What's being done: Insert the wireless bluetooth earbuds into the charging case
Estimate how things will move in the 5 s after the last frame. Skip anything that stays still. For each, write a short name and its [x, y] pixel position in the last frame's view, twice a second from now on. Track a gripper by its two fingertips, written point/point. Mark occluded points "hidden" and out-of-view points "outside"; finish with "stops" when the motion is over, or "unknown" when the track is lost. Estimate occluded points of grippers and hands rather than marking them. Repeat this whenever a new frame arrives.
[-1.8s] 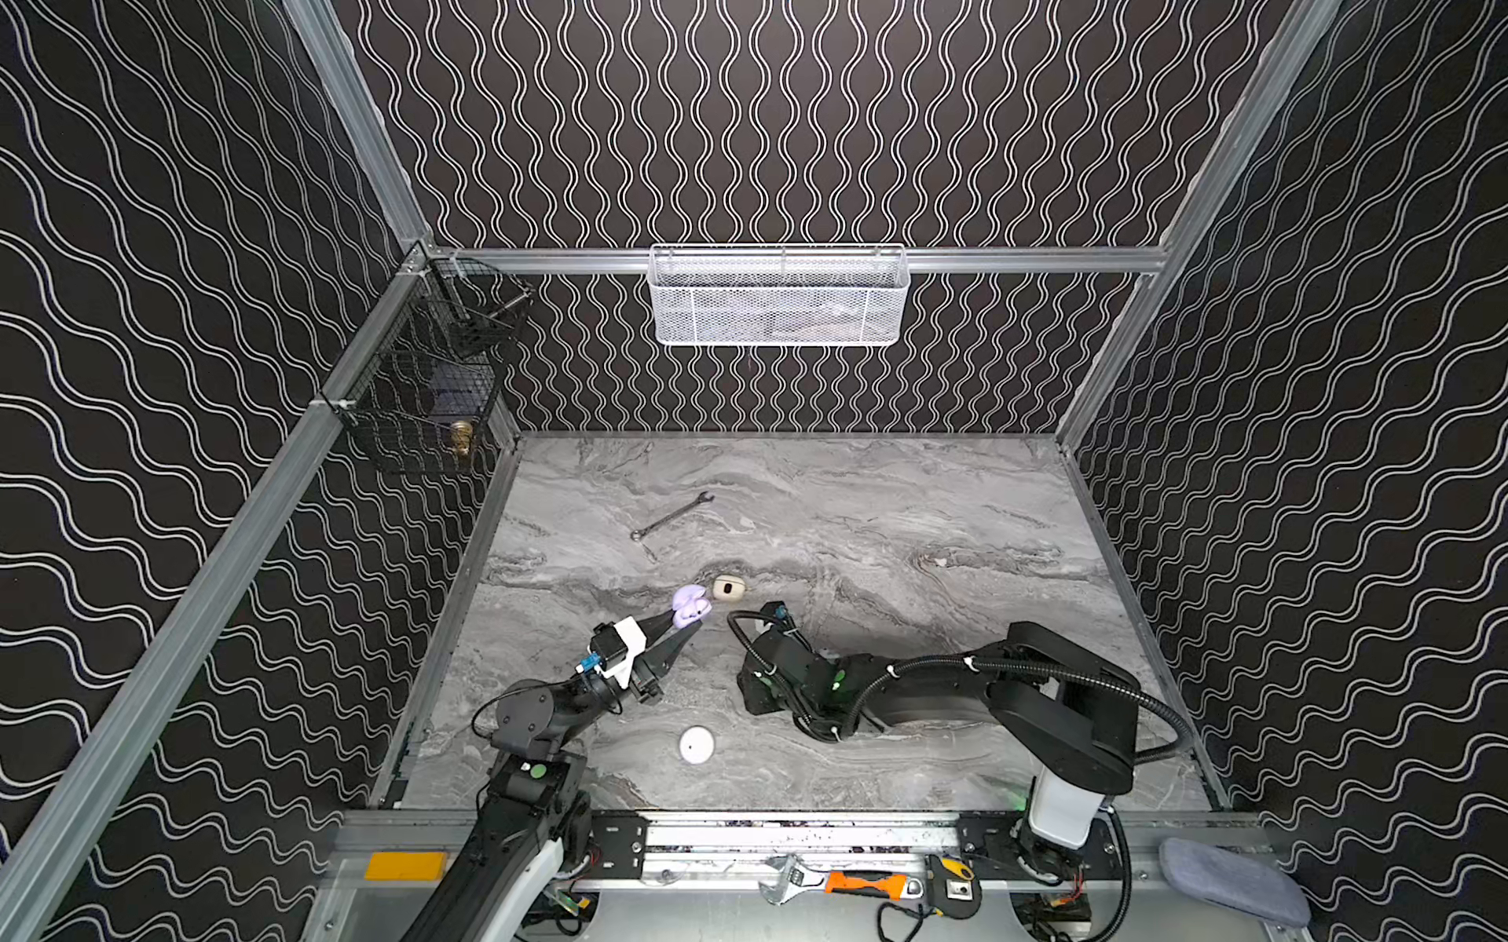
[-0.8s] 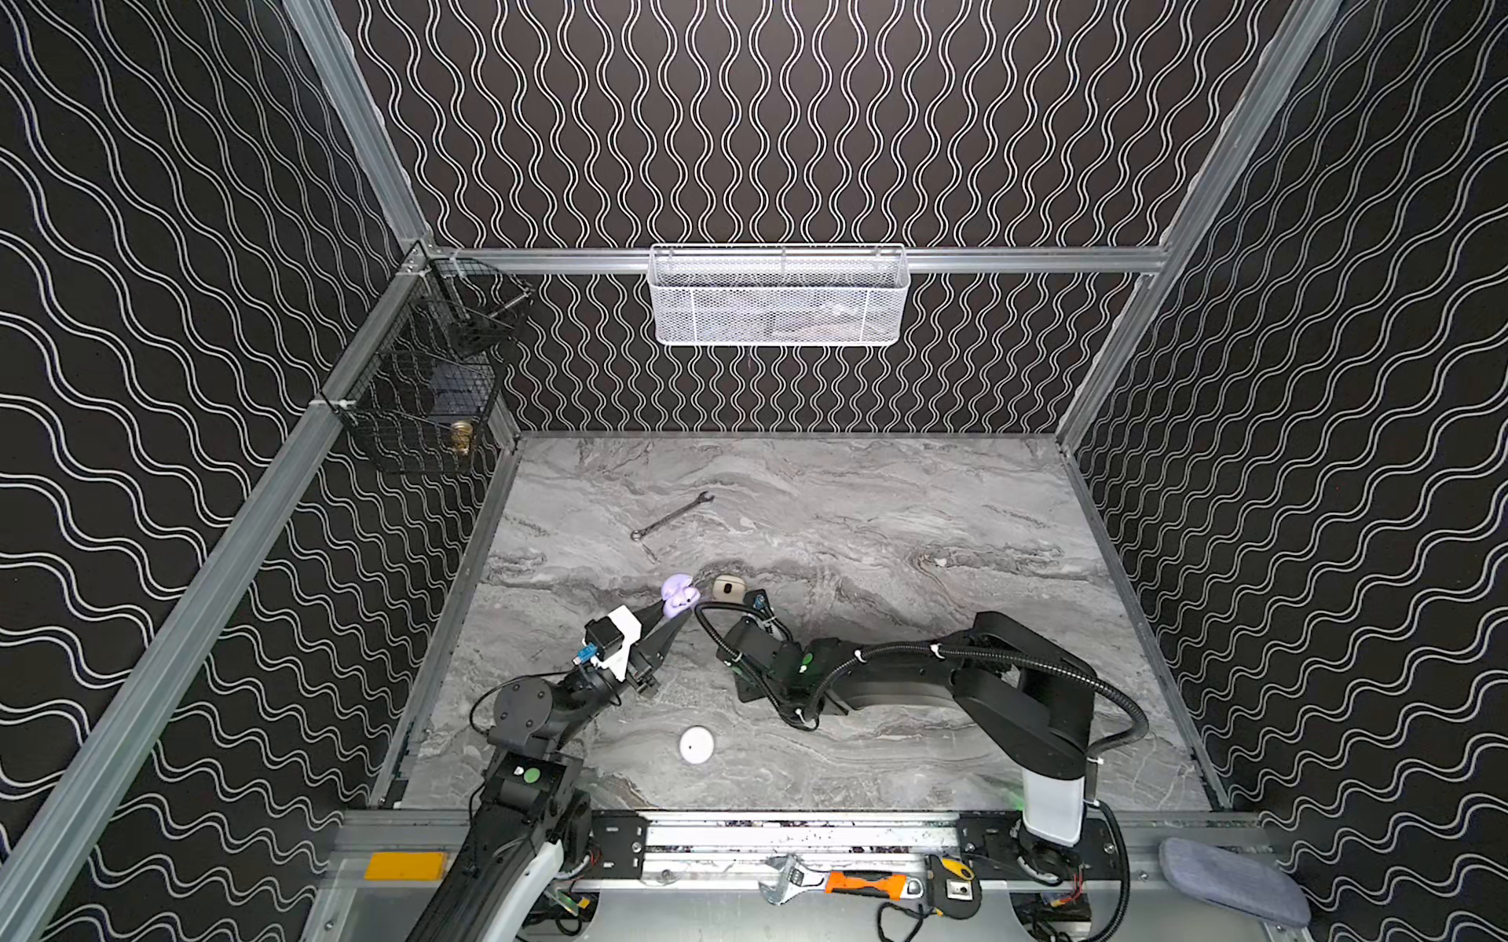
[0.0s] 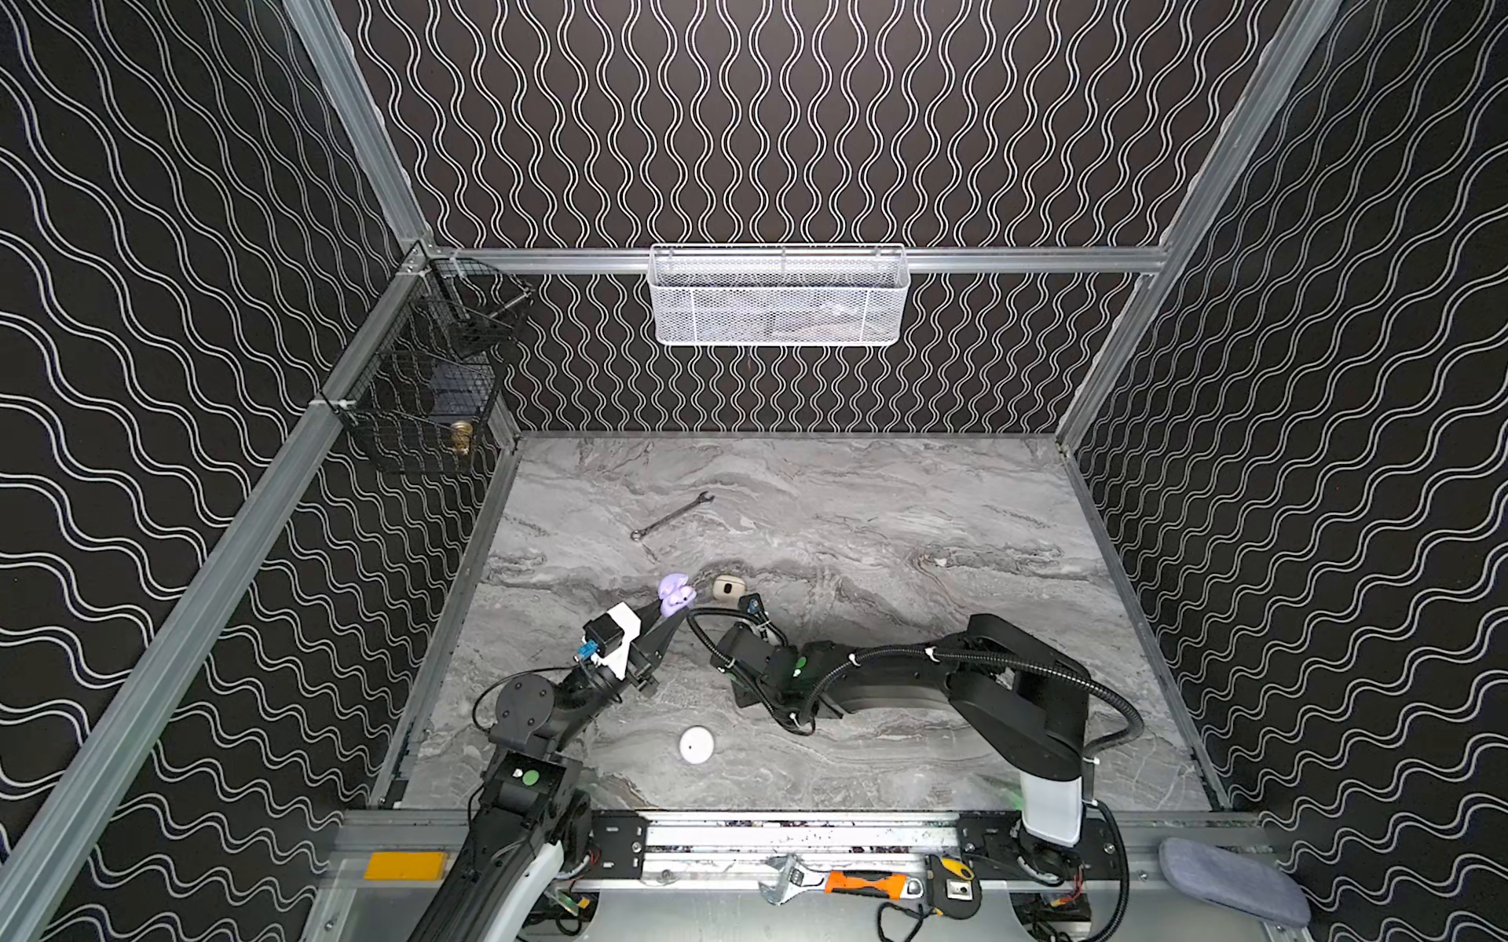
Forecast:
purple charging case: [676, 593] [679, 593] [686, 598] [682, 597] [678, 596] [674, 599] [674, 601] [675, 601] [679, 603] [695, 610] [713, 615]
purple earbud: hidden hidden hidden hidden [681, 596] hidden [674, 601] [677, 602] [683, 606] [700, 613] [718, 619]
robot's left gripper: [676, 600]/[684, 607] [680, 599]/[687, 607] [686, 605]/[693, 613] [686, 607]/[692, 616] [680, 603]/[687, 612] [677, 607]/[684, 616] [677, 609]/[684, 618] [677, 609]/[684, 618] [677, 610]/[684, 619] [697, 618]/[703, 628] [713, 621]/[717, 632]
robot's right gripper: [746, 666]/[755, 663] [754, 649]/[761, 647] [747, 604]/[755, 601] [704, 591]/[713, 587] [674, 597]/[683, 591] [663, 596]/[671, 589] [674, 600]/[682, 594] [672, 602]/[684, 594] [680, 623]/[713, 598] [767, 571]/[803, 554] [749, 563]/[776, 544]

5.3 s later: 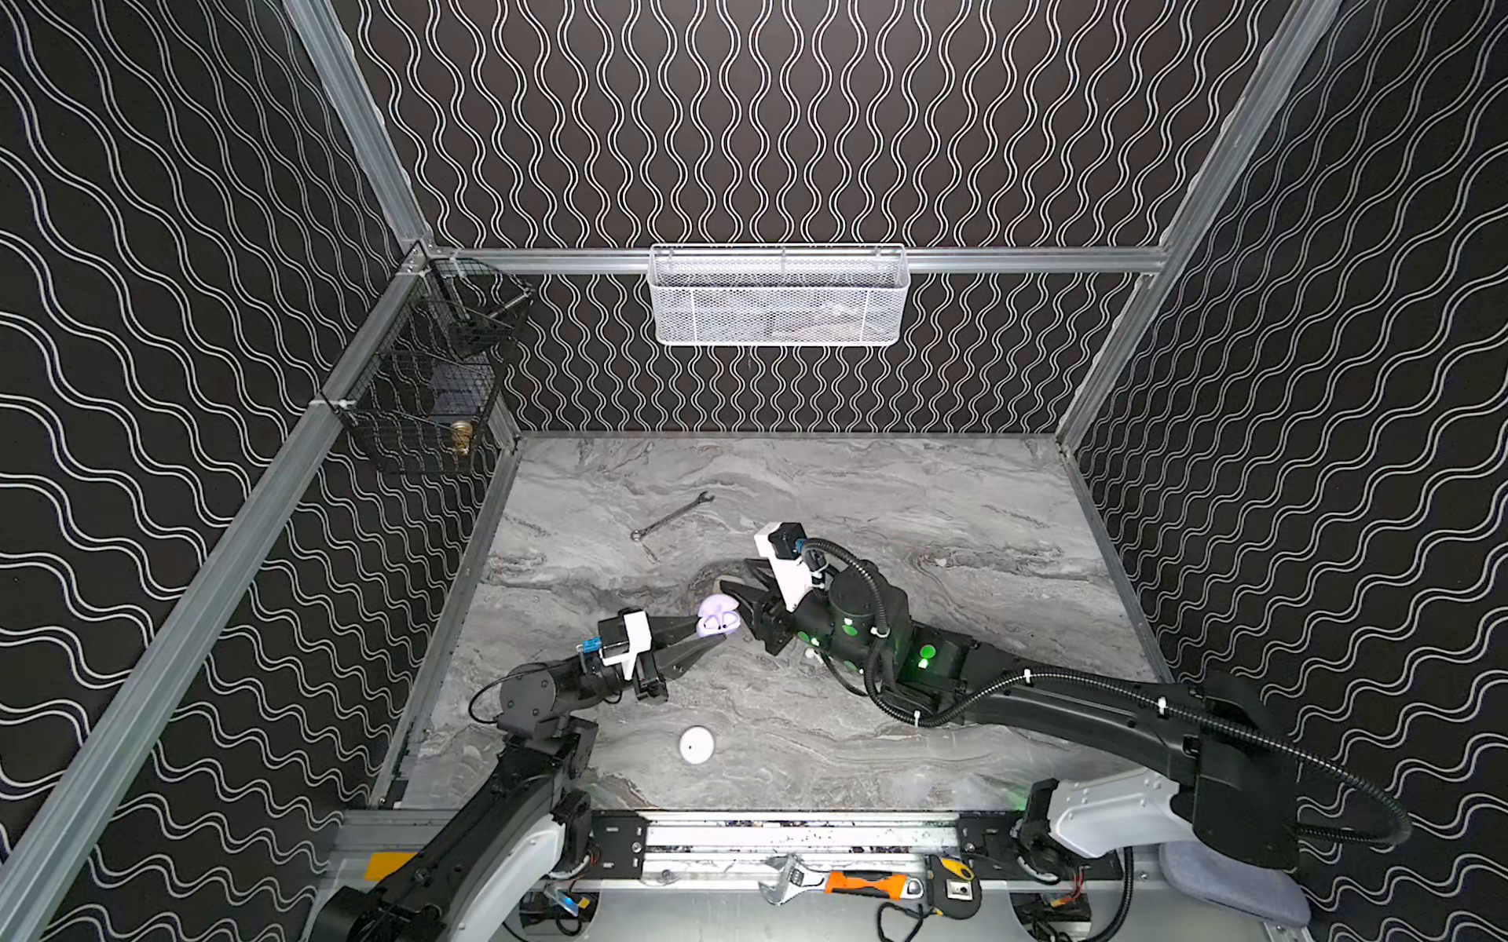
purple charging case: [719, 615] [720, 620] [715, 615] [700, 594] [686, 572] [700, 586] [702, 586] [695, 591] stops
robot's left gripper: [717, 621]/[721, 632] [720, 625]/[723, 637] [721, 624]/[724, 635] [706, 573]/[712, 580] [686, 577]/[693, 578] [699, 593]/[706, 593] [701, 594]/[707, 593] [667, 581]/[712, 575] [600, 633]/[655, 621] stops
robot's right gripper: [722, 583]/[743, 563] [719, 593]/[736, 568] [728, 604]/[742, 576] [755, 609]/[771, 582] [784, 632]/[800, 612] [782, 649]/[800, 630] [789, 663]/[806, 642] [793, 704]/[815, 669] [725, 753]/[751, 706] [696, 756]/[719, 701] [687, 761]/[704, 713]

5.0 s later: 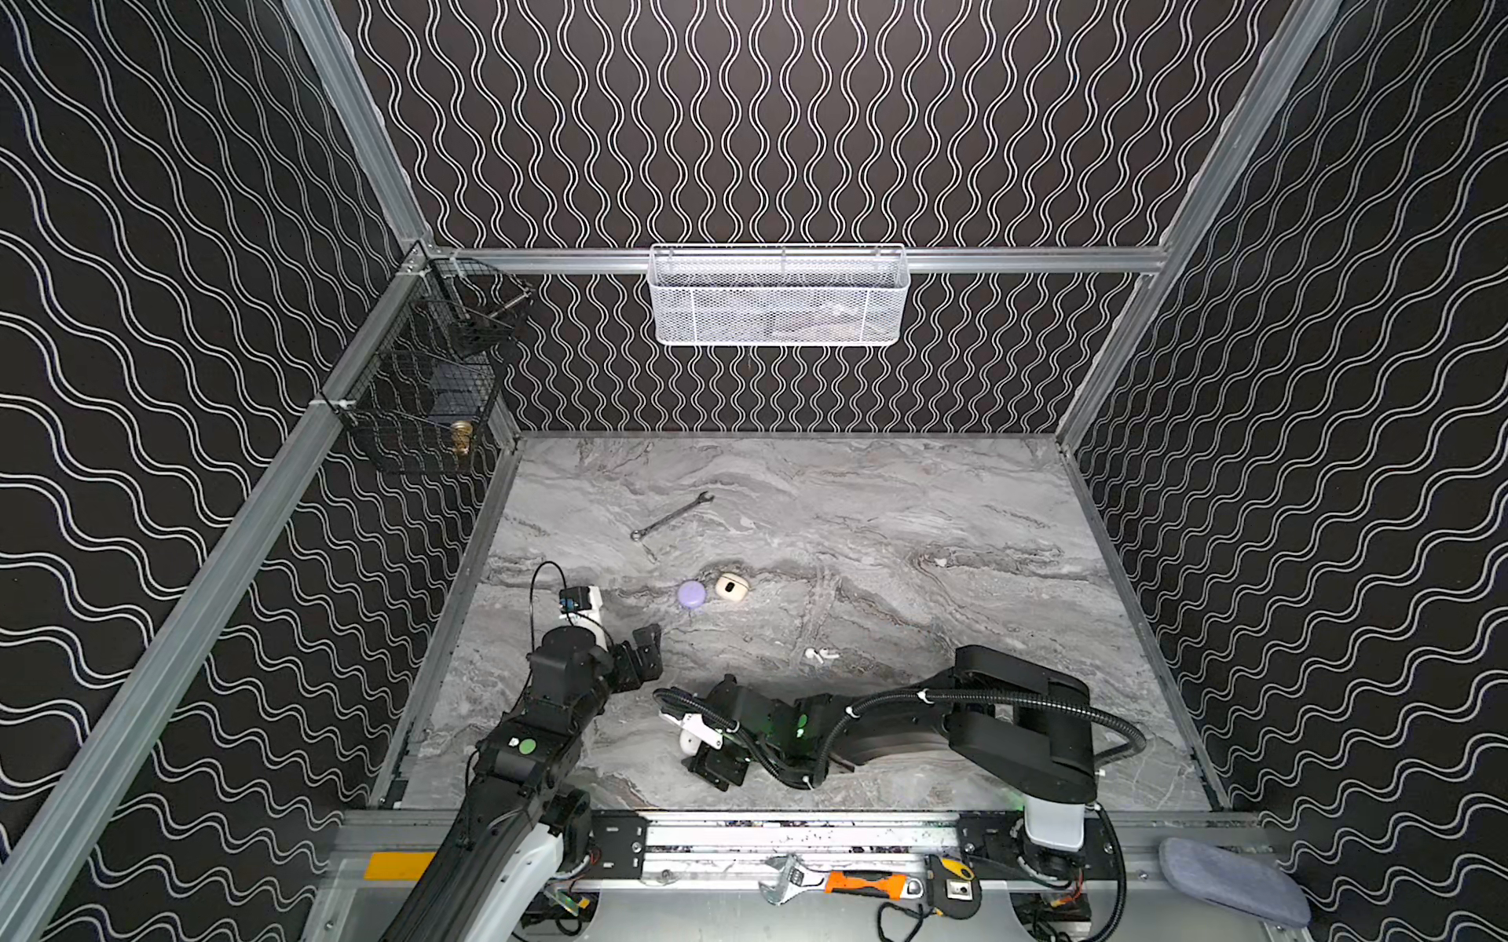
white charging case: [695, 744] [693, 742] [730, 702] [771, 646] [792, 625] [793, 633] [787, 642] [785, 643] [788, 639] [779, 660] [770, 681]
robot's left gripper: [602, 638]/[657, 628] [603, 639]/[657, 628] [619, 603]/[669, 595] [705, 595]/[729, 607] [762, 638]/[784, 661] [771, 641]/[793, 665] [772, 641]/[789, 658] [777, 644]/[789, 657] [784, 639]/[796, 653] [791, 644]/[793, 646] [767, 668]/[772, 678]
robot's right gripper: [688, 761]/[704, 714] [692, 759]/[701, 729] [718, 698]/[730, 666] [772, 656]/[789, 628] [787, 634]/[808, 608] [785, 648]/[804, 619] [779, 660]/[797, 630] [774, 657]/[793, 627] [778, 657]/[798, 627] [779, 655]/[799, 626] [813, 683]/[850, 628]

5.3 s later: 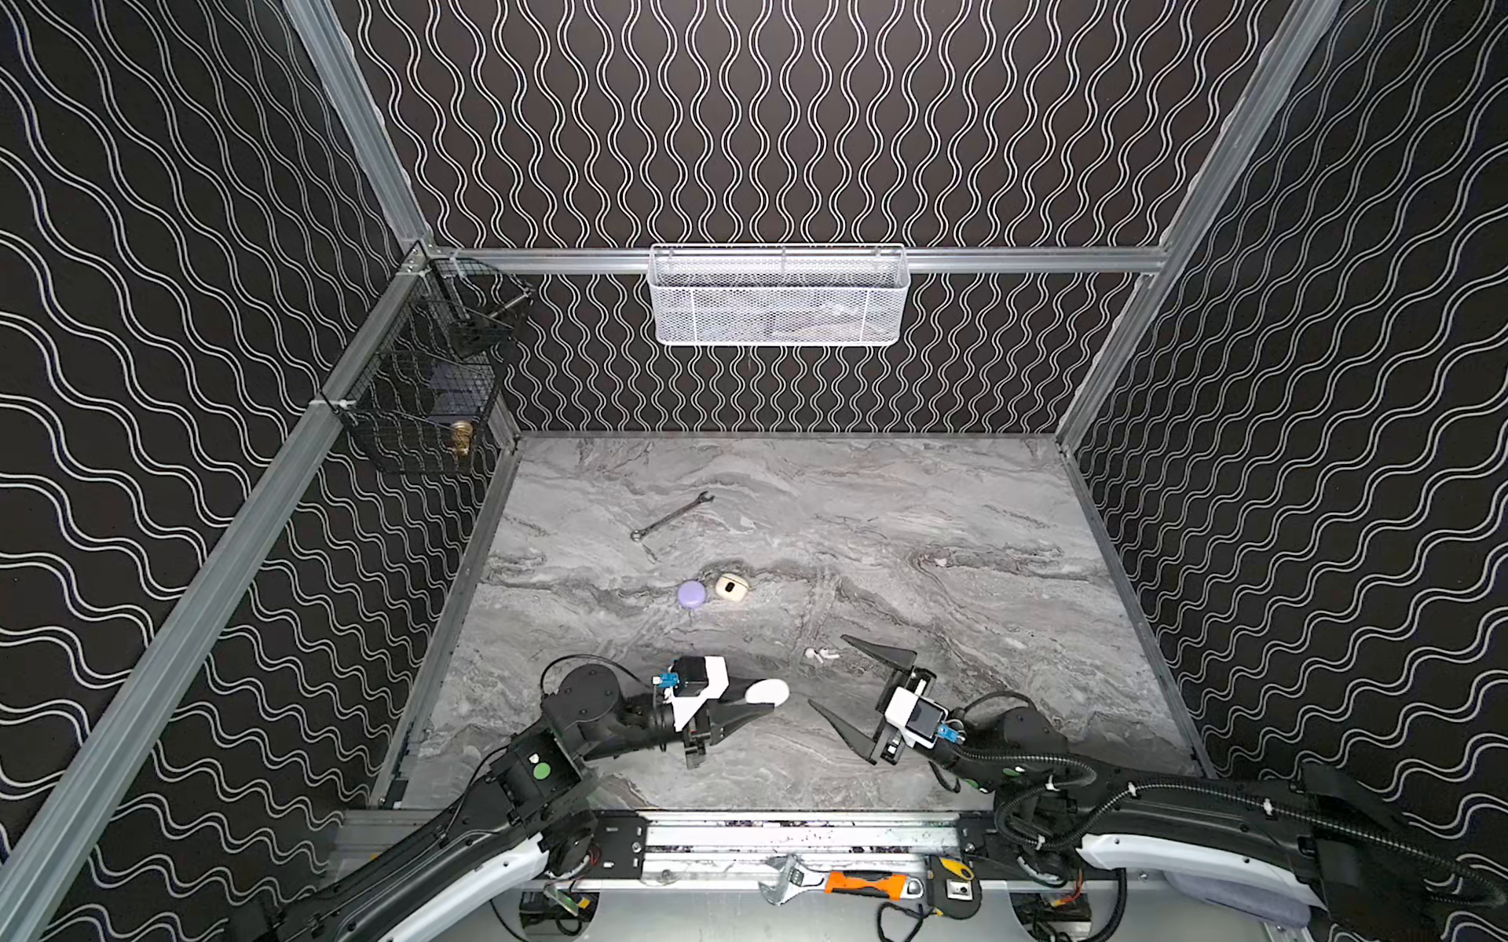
white charging case: [766, 692] [773, 697] [774, 688] [765, 663] [739, 614] [716, 577] [702, 590] [688, 603] stops
robot's left gripper: [769, 691]/[772, 704] [775, 696]/[778, 709] [776, 693]/[779, 705] [777, 669]/[781, 680] [724, 552]/[729, 557] [708, 585]/[713, 591] [684, 609]/[691, 613] stops
robot's right gripper: [812, 698]/[843, 639] [788, 708]/[810, 650] [793, 672]/[818, 630] [803, 632]/[835, 596] [859, 591]/[894, 582] [815, 620]/[836, 615] [822, 654]/[840, 650] [825, 656]/[842, 651] [820, 638]/[839, 634] [817, 624]/[840, 620] [807, 620]/[832, 615]

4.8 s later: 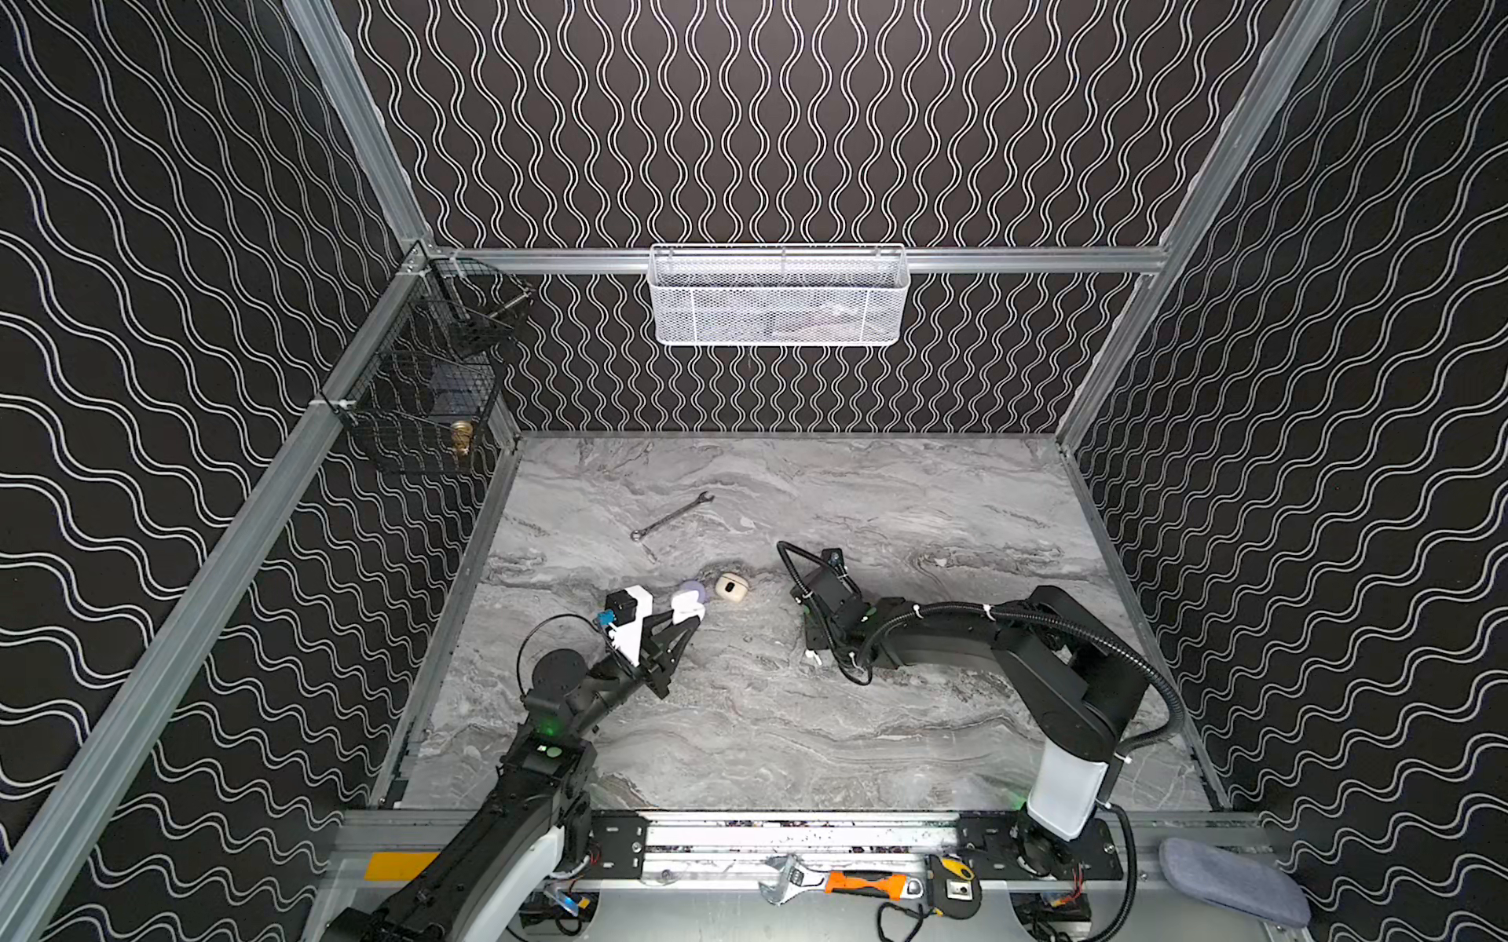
white charging case: [686, 605] [686, 605] [690, 608] [692, 610] [693, 612] [693, 612] [693, 612] [695, 605] [700, 614] [706, 627] [713, 640]
white earbud: [829, 655] [829, 655] [829, 655] hidden hidden hidden hidden hidden hidden hidden [742, 652]
robot's left gripper: [689, 613]/[696, 618] [690, 613]/[696, 619] [692, 615]/[699, 621] [696, 618]/[702, 624] [695, 617]/[702, 624] [696, 618]/[702, 624] [695, 618]/[702, 624] [697, 611]/[703, 618] [699, 596]/[704, 605] [690, 608]/[693, 620] [716, 642]/[719, 655]
robot's right gripper: [814, 619]/[837, 615] [802, 624]/[819, 620] [804, 619]/[823, 616] [798, 608]/[822, 604] [802, 607]/[820, 604] [804, 607]/[814, 605] [807, 608]/[814, 607] [801, 582]/[807, 581] [778, 578]/[782, 574] [727, 616]/[729, 608] [743, 653]/[746, 644]

